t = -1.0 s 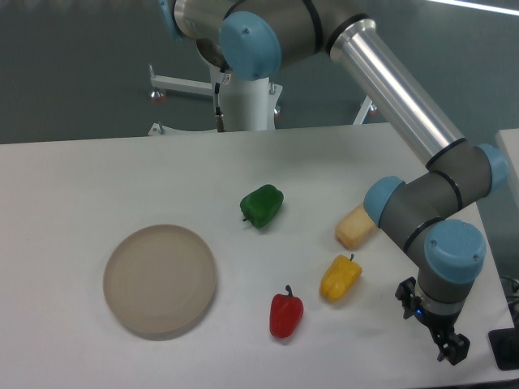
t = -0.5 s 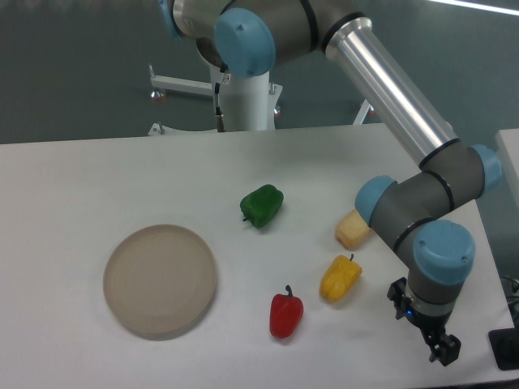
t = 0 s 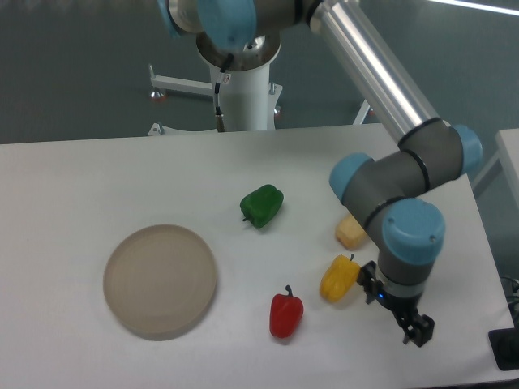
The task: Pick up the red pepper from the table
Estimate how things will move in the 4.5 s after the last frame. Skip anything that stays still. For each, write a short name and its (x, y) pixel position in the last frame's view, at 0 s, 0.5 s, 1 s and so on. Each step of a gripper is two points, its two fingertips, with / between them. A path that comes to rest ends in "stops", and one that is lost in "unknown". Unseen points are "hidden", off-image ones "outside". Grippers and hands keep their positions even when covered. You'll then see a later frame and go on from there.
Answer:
red pepper: (286, 314) (286, 314) (286, 314) (286, 314) (286, 314) (288, 315) (291, 316) (299, 311) (330, 288) (344, 274)
gripper: (410, 340)/(375, 303) (369, 309)/(325, 285) (345, 299)/(299, 285) (321, 307)/(276, 294) (310, 315)/(267, 303) (309, 316)/(266, 305) (301, 317)/(276, 310) (307, 314)/(284, 307) (347, 288)/(324, 277) (364, 279)/(341, 266)

